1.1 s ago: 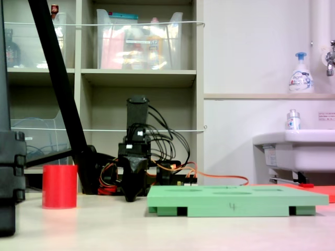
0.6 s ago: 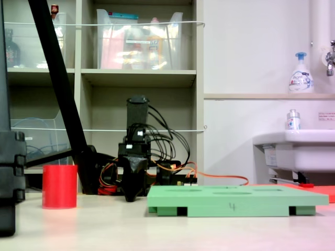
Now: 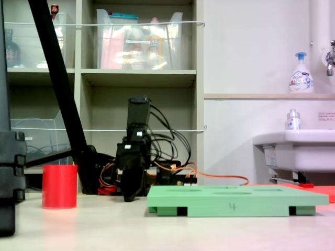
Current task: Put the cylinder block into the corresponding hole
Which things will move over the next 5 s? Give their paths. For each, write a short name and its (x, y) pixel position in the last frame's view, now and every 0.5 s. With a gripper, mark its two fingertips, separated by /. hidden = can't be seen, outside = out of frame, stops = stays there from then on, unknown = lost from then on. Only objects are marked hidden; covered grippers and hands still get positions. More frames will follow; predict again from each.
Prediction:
red cylinder block: (60, 187) (60, 187) (60, 187) (60, 187) (60, 187) (60, 187) (60, 187) (89, 163) (125, 133) (170, 148) (215, 164)
black robot gripper: (128, 201)/(129, 200) (97, 131)/(96, 130) (93, 152)/(87, 150) (95, 163)/(71, 158) (93, 172)/(58, 165) (81, 173)/(52, 168) (69, 174)/(45, 171) (100, 151)/(69, 150) (141, 121)/(101, 122) (173, 136)/(166, 137) (204, 150)/(231, 152)

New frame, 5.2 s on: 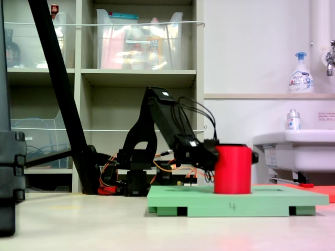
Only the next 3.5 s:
red cylinder block: (233, 170) (232, 181) (232, 188) stops
black robot gripper: (217, 156)/(258, 157) (213, 171)/(257, 171) (214, 169)/(245, 168) (212, 152)/(214, 151) (173, 180)/(174, 178) (141, 201)/(141, 200) stops

